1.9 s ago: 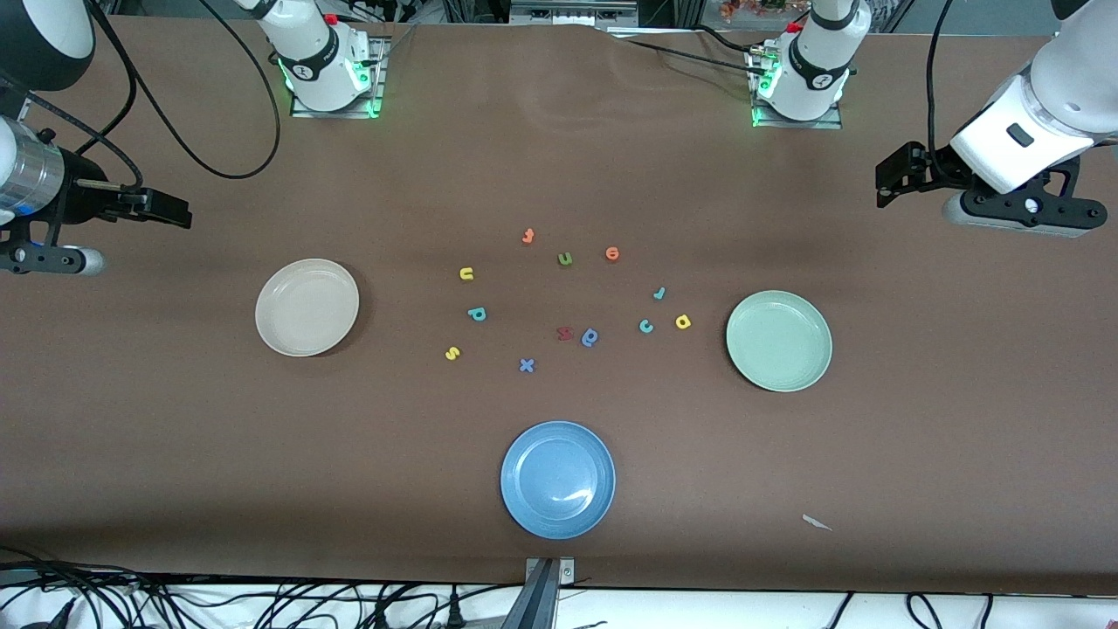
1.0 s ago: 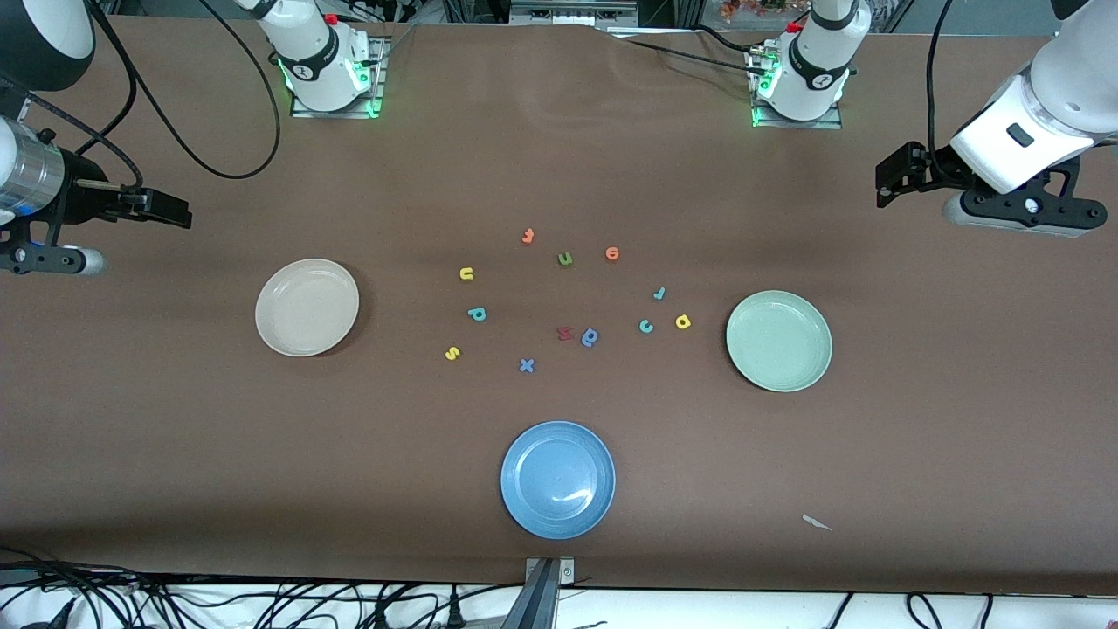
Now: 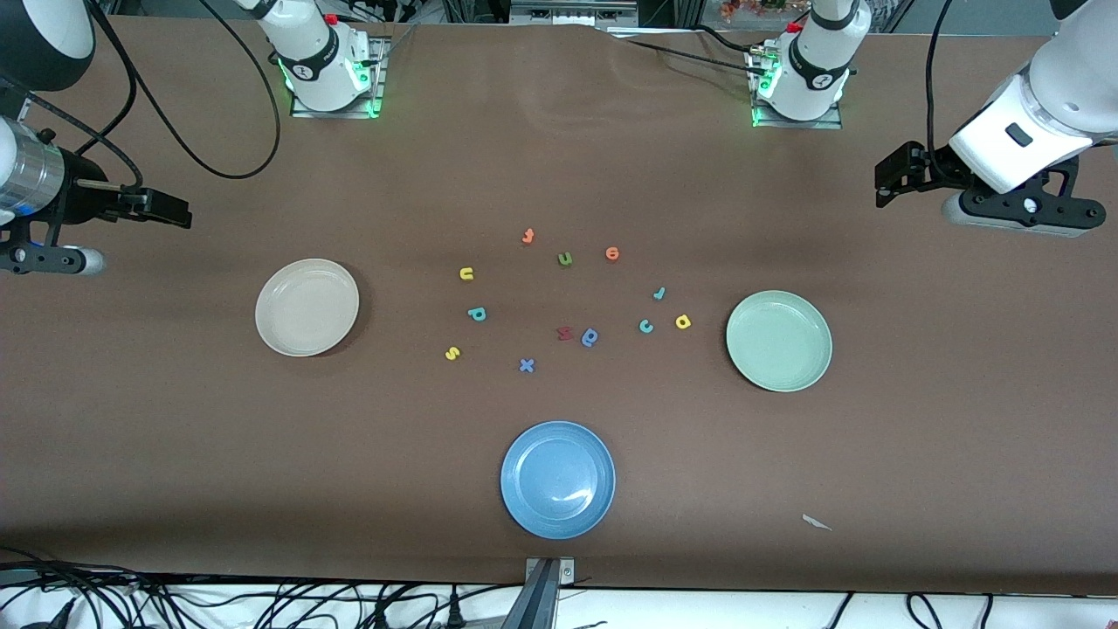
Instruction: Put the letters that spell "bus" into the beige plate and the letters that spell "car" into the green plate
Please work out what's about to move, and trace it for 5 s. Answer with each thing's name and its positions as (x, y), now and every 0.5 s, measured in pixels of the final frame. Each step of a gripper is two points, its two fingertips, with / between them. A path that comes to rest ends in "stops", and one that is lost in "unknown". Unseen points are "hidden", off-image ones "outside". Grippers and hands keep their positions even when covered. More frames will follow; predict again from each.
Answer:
robot's left gripper: (881, 200)/(953, 209) (881, 200)/(953, 209) (881, 200)/(953, 209) (881, 200)/(953, 209) (874, 198)/(946, 208) (871, 196)/(942, 206) (871, 195)/(943, 206) (870, 191)/(940, 201) (790, 247)/(851, 261) (680, 298)/(728, 317) (628, 313)/(670, 332)
robot's right gripper: (121, 216)/(187, 221) (121, 216)/(187, 221) (121, 216)/(187, 221) (121, 216)/(187, 221) (121, 216)/(187, 221) (138, 217)/(201, 221) (189, 242)/(250, 244) (255, 273)/(313, 277) (316, 291)/(370, 296) (396, 296)/(444, 305) (438, 282)/(481, 289)

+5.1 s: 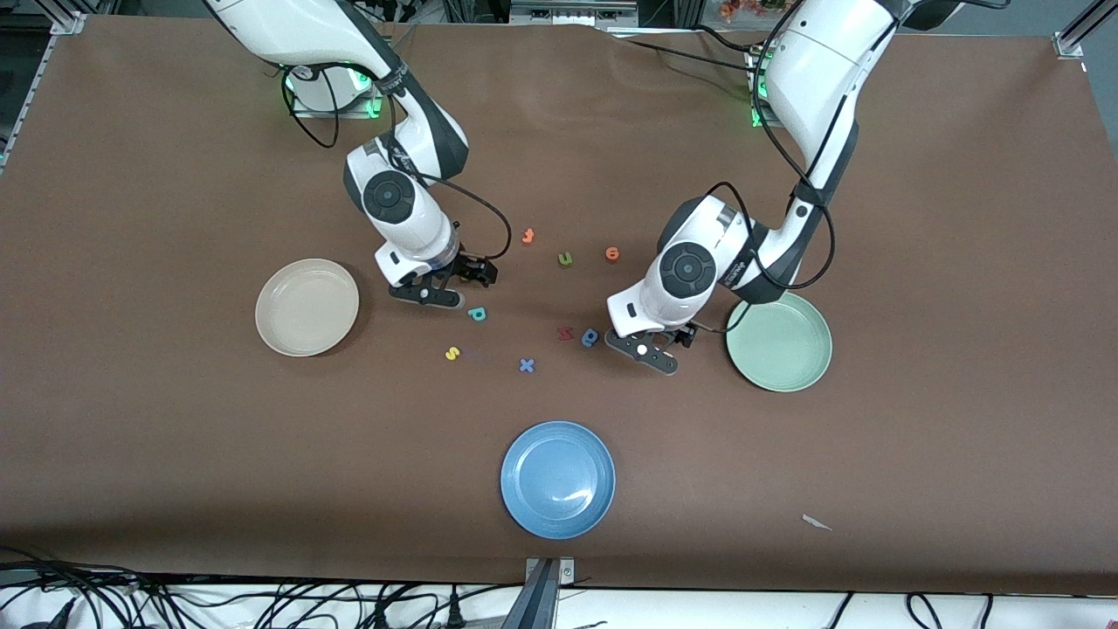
yellow letter u: hidden (466, 273) (466, 273) (466, 273) (466, 273) (442, 288) (411, 308) (354, 315) (307, 307) stops
robot's left gripper: (628, 316)/(669, 337) (626, 315)/(662, 334) (633, 321)/(653, 331) (655, 318)/(667, 324) (738, 324)/(751, 331) (767, 327)/(785, 337) (722, 313)/(763, 341) (678, 316)/(713, 343) (675, 316)/(704, 338) (671, 314)/(695, 333) (676, 319)/(688, 328)
robot's right gripper: (442, 277)/(484, 284) (447, 270)/(488, 277) (451, 271)/(484, 276) (455, 271)/(476, 275) (459, 272)/(472, 274) (450, 281)/(462, 284) (409, 304)/(422, 306) (343, 315)/(356, 316) (296, 303)/(310, 303) (286, 296)/(315, 297) (285, 300)/(331, 305)

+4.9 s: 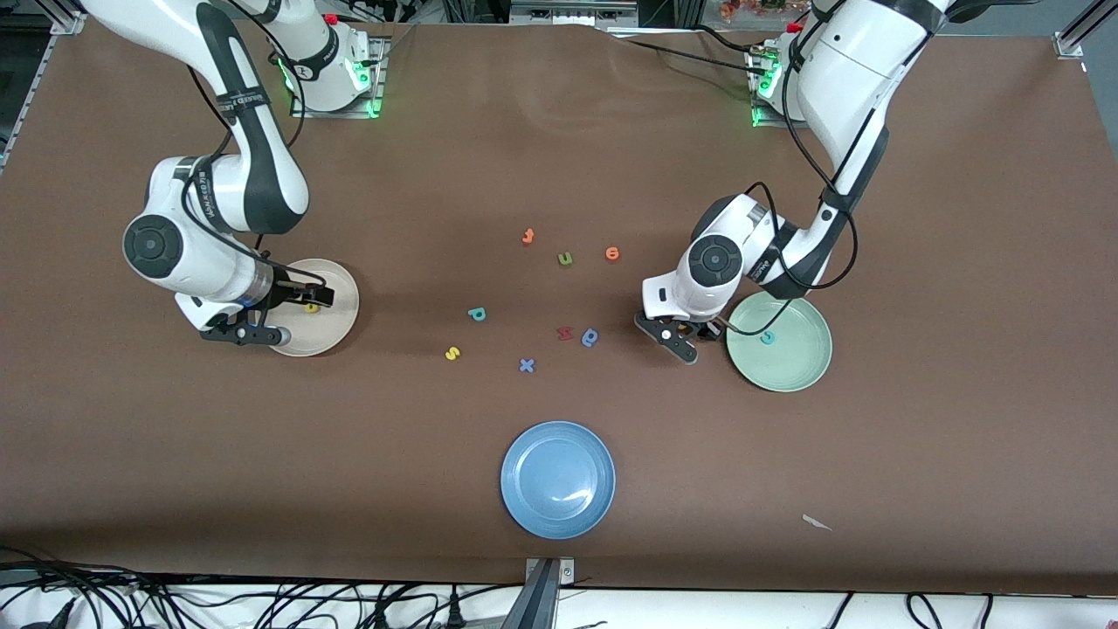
robot's left gripper: (674, 317)/(690, 329) (700, 317)/(712, 325) (770, 328)/(787, 341) (721, 306)/(761, 334) (653, 283)/(696, 298) (651, 290)/(682, 303) (659, 295)/(671, 300) (681, 299)/(688, 303) (774, 326)/(782, 332) (790, 327)/(818, 349) (787, 302)/(831, 335)
robot's right gripper: (279, 298)/(326, 302) (343, 305)/(387, 319) (396, 310)/(436, 330) (440, 311)/(478, 333) (456, 311)/(492, 333) (462, 313)/(491, 331) (465, 313)/(490, 329) (467, 314)/(488, 327) stops

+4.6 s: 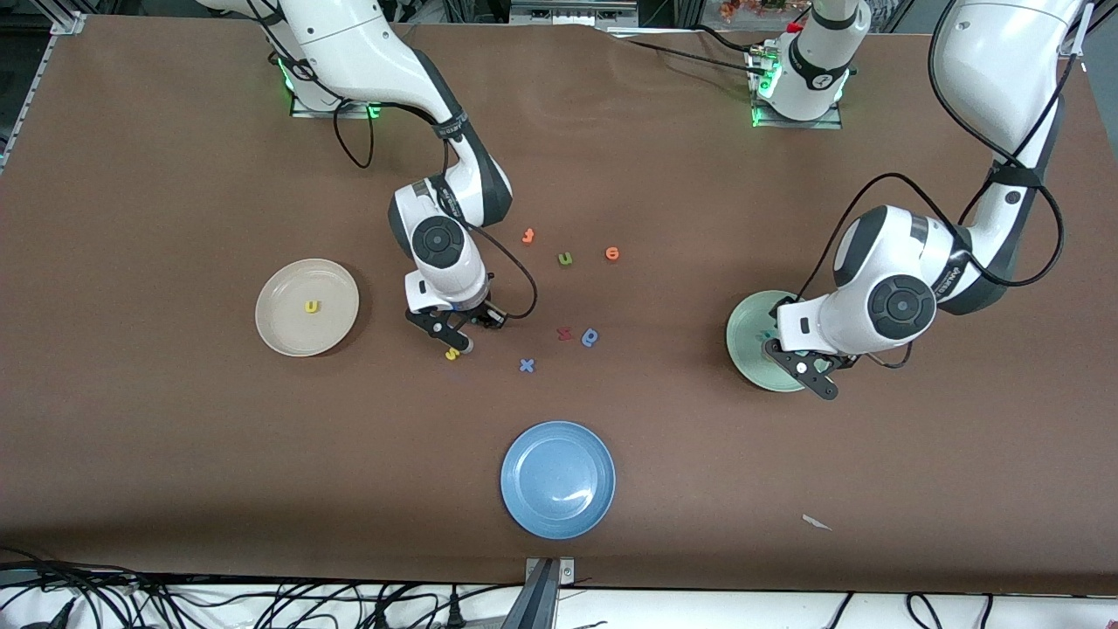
robot's left gripper: (780, 323)/(815, 351) (802, 284)/(850, 318) (858, 229)/(927, 256) (905, 219)/(975, 236) (889, 211)/(960, 227) (890, 212)/(960, 228) (890, 212)/(960, 228) (892, 213)/(963, 228) (900, 225)/(969, 238) stops
robot's right gripper: (474, 316)/(487, 323) (468, 315)/(479, 321) (410, 317)/(423, 321) (331, 303)/(345, 305) (286, 296)/(304, 296) (286, 306)/(333, 309) (363, 332)/(408, 343) (402, 347)/(445, 362) (427, 341)/(467, 356) (432, 342)/(465, 355) (438, 347)/(463, 356)

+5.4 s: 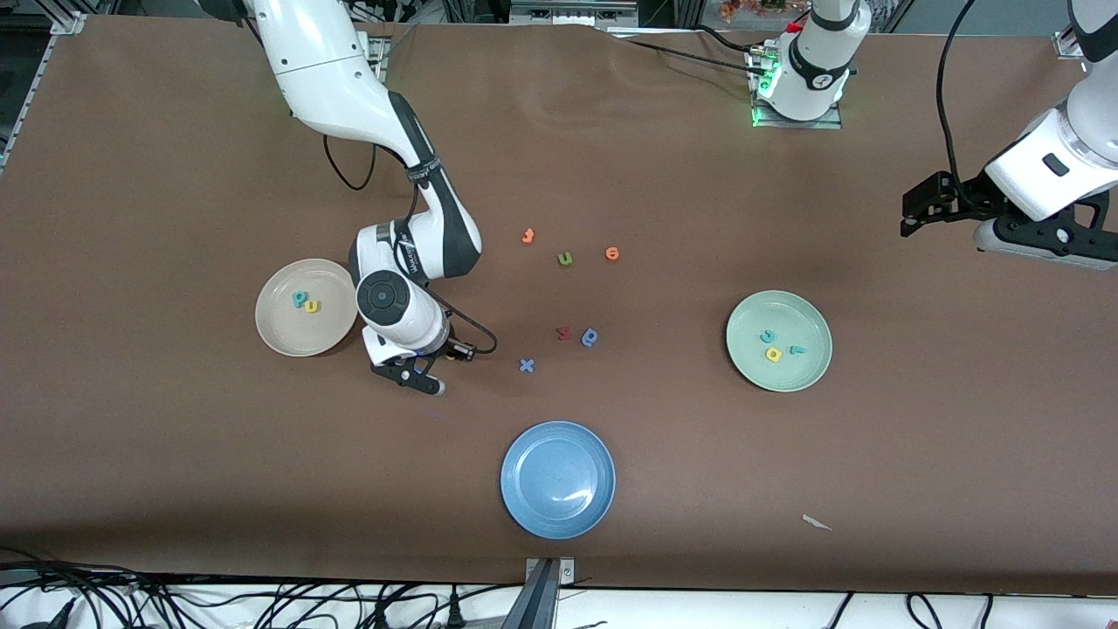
yellow letter s: (452, 353) (452, 353) hidden hidden (323, 311) stops
robot's right gripper: (440, 348)/(461, 355) (447, 350)/(456, 354) (438, 351)/(448, 354) (371, 345)/(382, 348) (315, 309)/(327, 310) (299, 301)/(321, 302) (255, 285)/(303, 290) (235, 276)/(285, 280) (200, 255)/(255, 258) (157, 196)/(218, 198) (141, 185)/(205, 185)

